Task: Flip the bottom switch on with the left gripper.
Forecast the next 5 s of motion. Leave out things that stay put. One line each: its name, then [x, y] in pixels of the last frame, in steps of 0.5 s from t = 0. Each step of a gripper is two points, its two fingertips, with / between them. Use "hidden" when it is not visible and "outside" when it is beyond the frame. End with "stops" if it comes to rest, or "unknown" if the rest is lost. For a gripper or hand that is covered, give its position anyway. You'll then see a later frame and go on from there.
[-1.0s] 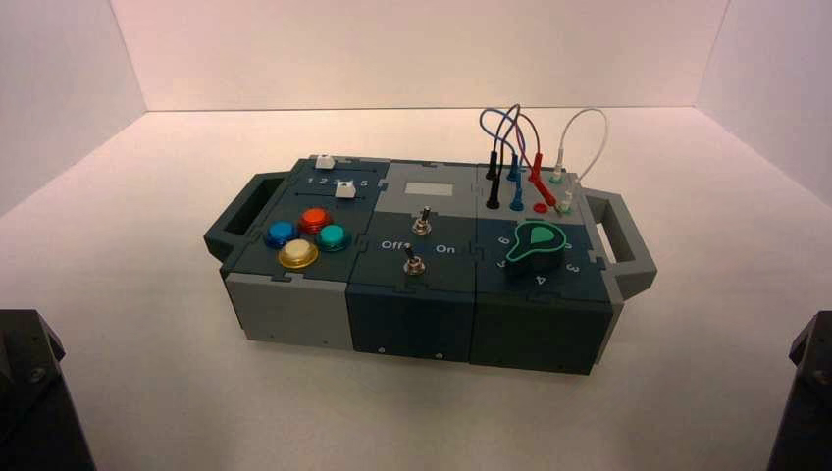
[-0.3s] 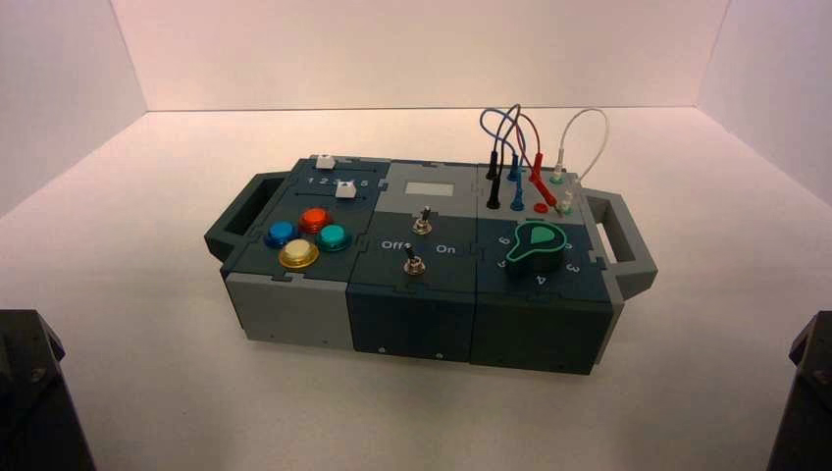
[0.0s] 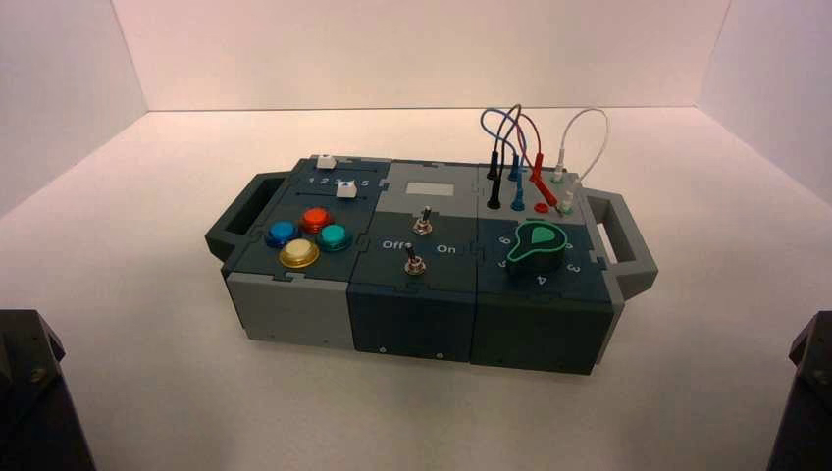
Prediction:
left gripper: outside [241, 18]/[247, 16] [289, 75]/[295, 73] [314, 112]/[320, 109] [319, 135]/[325, 133] [321, 160]/[328, 158] [339, 199]/[347, 199] [365, 229]/[373, 229] [375, 249]/[382, 249] [390, 255]/[396, 255] [399, 257]/[406, 257]
right gripper: outside [615, 94]/[621, 96] [620, 177]/[627, 181] [609, 205]/[616, 208] [598, 224]/[605, 226] stops

